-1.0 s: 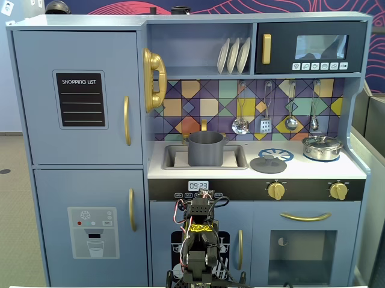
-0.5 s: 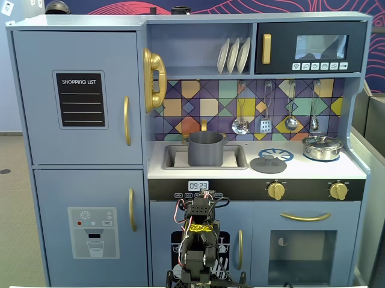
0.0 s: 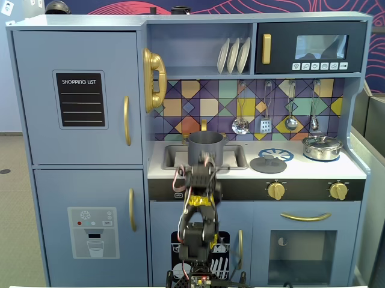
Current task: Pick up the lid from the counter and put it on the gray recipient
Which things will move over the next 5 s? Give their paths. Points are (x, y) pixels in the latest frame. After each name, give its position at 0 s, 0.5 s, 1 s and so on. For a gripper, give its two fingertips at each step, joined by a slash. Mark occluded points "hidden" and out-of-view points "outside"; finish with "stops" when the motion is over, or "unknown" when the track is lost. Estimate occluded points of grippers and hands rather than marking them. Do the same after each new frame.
gray round lid: (268, 164) (268, 164) (268, 164) (268, 164) (268, 164) (269, 164) (263, 158) (246, 141) (228, 129) (208, 134) (205, 136)
black robot gripper: (205, 184)/(209, 184) (212, 153)/(223, 155) (232, 157)/(243, 158) (252, 162)/(264, 162) (263, 160)/(276, 162) (265, 158)/(276, 161) (259, 152)/(267, 153) (242, 135)/(249, 136) (224, 123)/(231, 124) (204, 127)/(212, 127) (201, 129)/(209, 129)

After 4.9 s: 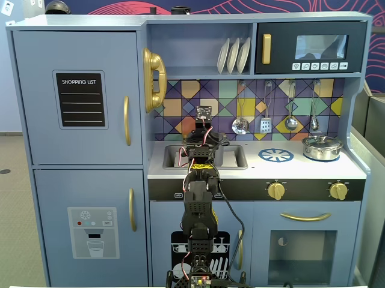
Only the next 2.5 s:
black robot gripper: (201, 129)/(209, 129) (201, 130)/(209, 130) (200, 131)/(214, 131) (204, 133)/(218, 134) (198, 187)/(206, 187) (201, 211)/(206, 211)

